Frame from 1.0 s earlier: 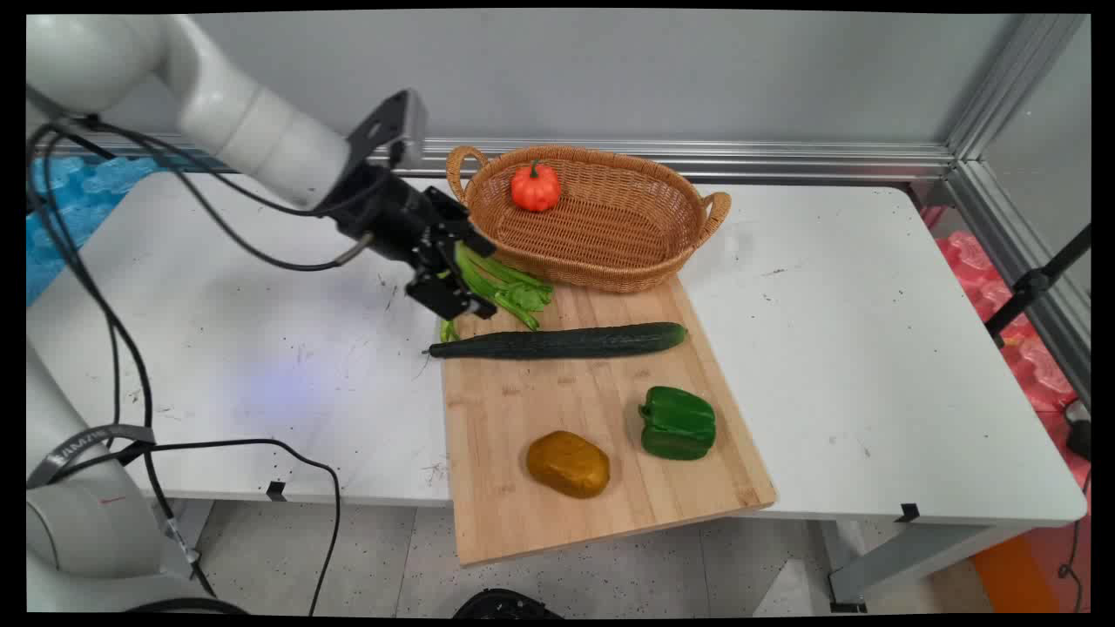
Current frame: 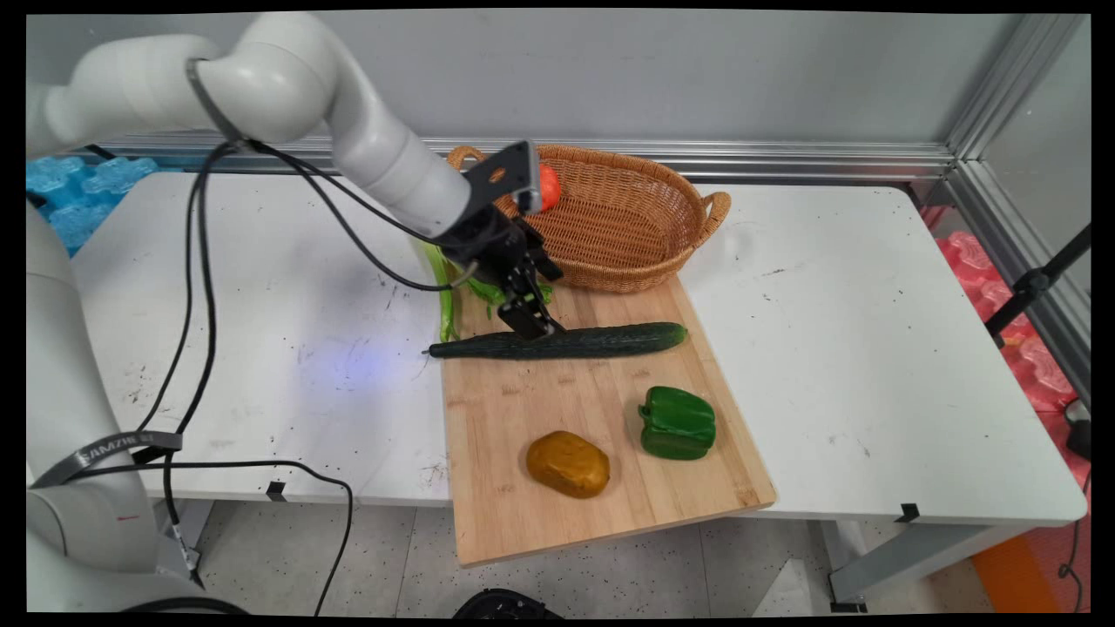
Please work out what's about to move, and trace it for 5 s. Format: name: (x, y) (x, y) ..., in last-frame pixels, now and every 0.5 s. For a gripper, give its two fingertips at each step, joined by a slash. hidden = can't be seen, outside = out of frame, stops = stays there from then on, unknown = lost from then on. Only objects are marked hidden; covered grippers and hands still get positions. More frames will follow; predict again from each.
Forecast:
long green cucumber: (561, 341) (561, 341) (561, 341) (552, 322) (544, 303) (530, 275) (503, 227) (488, 173) (501, 122) (525, 110) (547, 125)
robot gripper: (552, 334)/(557, 275) (560, 354)/(568, 295) (568, 364)/(571, 310) (557, 343)/(562, 300) (546, 322)/(553, 289) (530, 292)/(539, 266) (503, 242)/(513, 217) (489, 186)/(499, 162) (504, 134)/(513, 111) (527, 121)/(536, 99) (544, 135)/(556, 115)

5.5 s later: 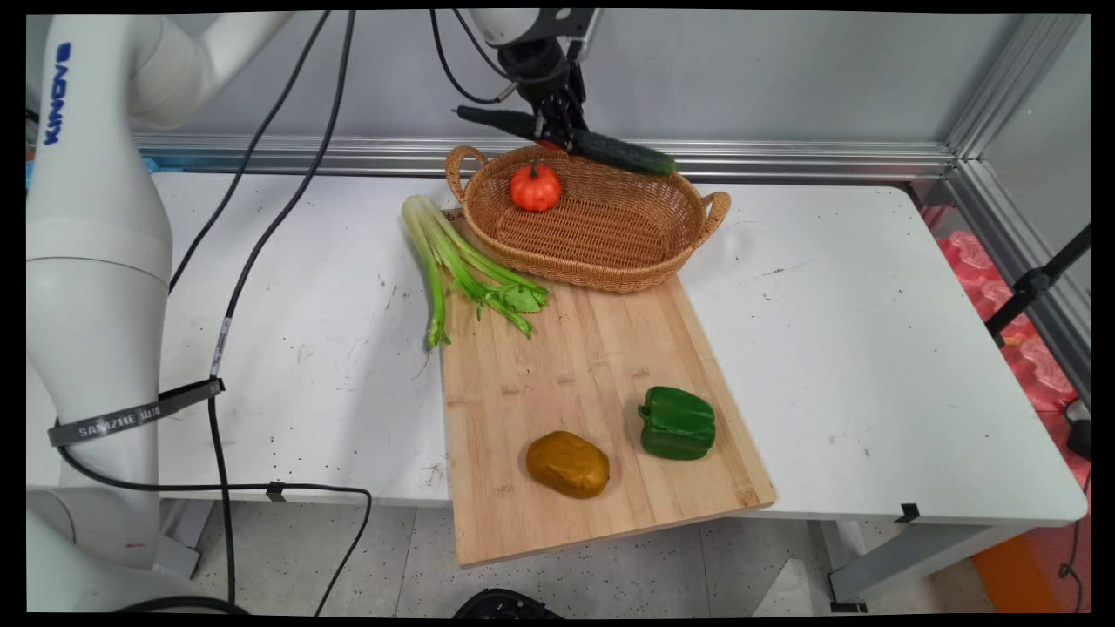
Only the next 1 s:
long green cucumber: (571, 141) (571, 163) (571, 185)
robot gripper: (563, 150)/(577, 132) (561, 170)/(584, 145) (559, 190)/(591, 157)

